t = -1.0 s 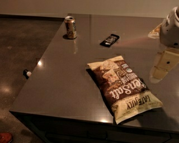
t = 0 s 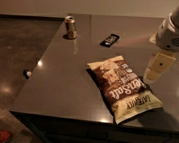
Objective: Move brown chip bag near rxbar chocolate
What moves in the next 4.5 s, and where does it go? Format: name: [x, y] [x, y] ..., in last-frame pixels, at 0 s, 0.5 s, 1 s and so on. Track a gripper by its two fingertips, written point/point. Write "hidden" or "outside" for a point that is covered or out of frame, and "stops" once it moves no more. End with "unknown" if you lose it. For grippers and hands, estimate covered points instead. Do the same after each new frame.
brown chip bag: [124, 88] [124, 88] [124, 88] [124, 87] [125, 85] [126, 81] [129, 73] [131, 61] [135, 47] [138, 42]
robot gripper: [147, 83]/[146, 75] [134, 84]/[134, 75] [124, 83]/[125, 73] [121, 83]/[122, 75] [118, 83]/[120, 76] [117, 81]/[119, 75] [121, 74]/[122, 72] [124, 61]/[124, 59] [128, 47]/[128, 45] [131, 42]/[132, 40]

